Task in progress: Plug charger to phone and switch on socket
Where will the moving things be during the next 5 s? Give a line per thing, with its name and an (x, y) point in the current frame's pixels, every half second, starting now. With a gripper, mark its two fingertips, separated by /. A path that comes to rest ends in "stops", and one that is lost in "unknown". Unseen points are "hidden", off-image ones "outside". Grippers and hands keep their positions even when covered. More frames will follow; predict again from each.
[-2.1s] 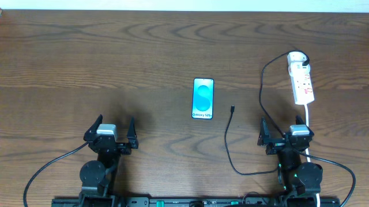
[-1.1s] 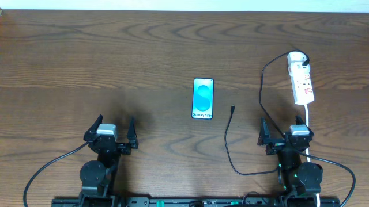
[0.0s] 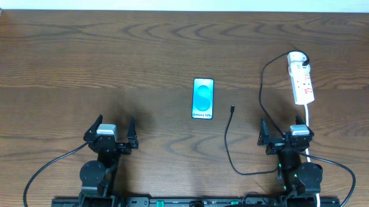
robot's left gripper: (103, 117)/(132, 119) (98, 111)/(129, 112) (79, 105)/(118, 106) (99, 57)/(134, 67) (127, 56)/(155, 58) (159, 61)/(185, 66) (181, 77)/(207, 81) (185, 86)/(209, 86) (191, 91)/(215, 93) stops

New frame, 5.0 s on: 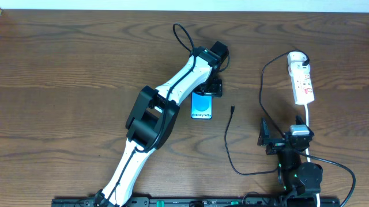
Galaxy smartphone with blue screen: (202, 98) (202, 98) (202, 98) (200, 99) (199, 99) (197, 99) (190, 97) (181, 91) (176, 87) stops
robot's left gripper: (191, 93)/(214, 95) (190, 93)/(213, 95) (190, 95)/(213, 97) (191, 95)/(212, 97) (192, 96)/(211, 97) (191, 96)/(211, 98) (180, 96)/(200, 96) (169, 82)/(188, 81) (166, 82)/(186, 82) (165, 83)/(189, 83) (166, 85)/(189, 86)

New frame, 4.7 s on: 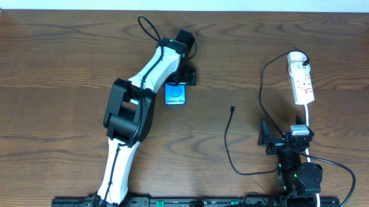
Galaxy smartphone with blue screen: (175, 86) (175, 86) (177, 85) (178, 85) (179, 89) (190, 76) (193, 58) (191, 43) (187, 41) stops
robot's left gripper: (166, 84)/(190, 85) (166, 85)/(189, 86) (168, 85)/(188, 86) (169, 85)/(188, 85) (171, 89)/(190, 89) (184, 80)/(200, 71) (194, 59)/(203, 46) (188, 49)/(192, 31) (184, 48)/(187, 29) stops
robot's right gripper: (264, 118)/(296, 115) (264, 118)/(296, 115) (264, 118)/(296, 115) (264, 118)/(296, 115) (264, 118)/(296, 115) (264, 118)/(296, 115) (264, 118)/(296, 115) (264, 118)/(296, 115) (265, 117)/(297, 114) (280, 115)/(320, 111) (276, 59)/(319, 49)

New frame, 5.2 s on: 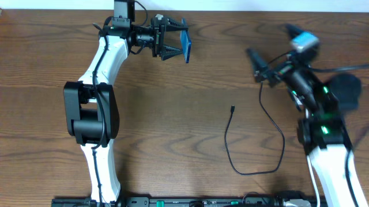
robot's right gripper: (241, 53)/(273, 27) (214, 47)/(236, 39) (192, 42)/(219, 34) (187, 48)/(212, 47) (176, 45)/(202, 44) (174, 43)/(199, 43) (181, 42)/(197, 43) (185, 41)/(192, 41) (186, 41)/(190, 41) (187, 41)/(187, 41) (187, 35)/(187, 35)

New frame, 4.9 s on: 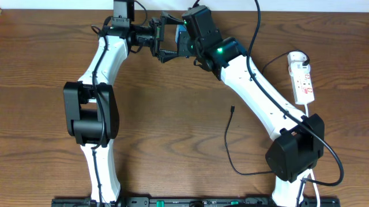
Galaxy smartphone with blue screen: (183, 37) (189, 28) (189, 28) (189, 27) (187, 27) (185, 28) (182, 28) (181, 28) stops
robot's left gripper: (182, 51)/(186, 23) (180, 49)/(183, 21) (178, 45)/(180, 16) (180, 41)/(181, 17) (181, 38)/(182, 16) (182, 36)/(182, 20) (182, 33)/(182, 23) (182, 31)/(182, 25) (182, 28)/(182, 27) (181, 26)/(181, 24) (178, 24)/(179, 23)
robot's right gripper: (187, 38)/(187, 38) (195, 28)/(195, 28) (201, 25)/(201, 25) (195, 28)/(195, 28) (192, 29)/(192, 29) (190, 29)/(190, 29) (188, 30)/(188, 30) (187, 29)/(187, 29) (184, 23)/(187, 34) (200, 7)/(211, 32) (236, 47)/(258, 62)

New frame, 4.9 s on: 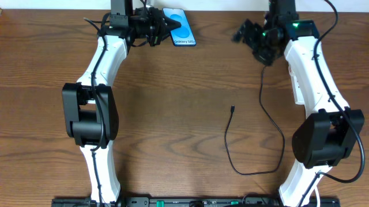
Galaxy smartphone with blue screen: (179, 27) (178, 27) (178, 27) (178, 27) (178, 27) (178, 27) (178, 27) (178, 27) (179, 24) (184, 9) (185, 8)
black charger cable: (264, 114) (264, 114) (264, 114) (264, 114) (264, 114) (264, 114) (264, 114) (264, 114) (263, 112) (256, 105) (249, 101)
robot's left gripper: (179, 25)/(179, 24) (177, 24)/(178, 24) (177, 24)/(178, 24) (177, 24)/(178, 24) (177, 24)/(178, 24) (177, 24)/(178, 24) (177, 24)/(178, 24) (177, 24)/(178, 24) (178, 23)/(178, 22) outside outside
robot's right gripper: (234, 38)/(255, 55) (226, 83)/(250, 92) (232, 107)/(247, 112) (229, 111)/(238, 114) (231, 112)/(236, 114) (231, 111)/(235, 113) (232, 111)/(236, 112) (234, 111)/(235, 112) (231, 110)/(231, 110) (217, 87)/(217, 87) (206, 69)/(206, 69)

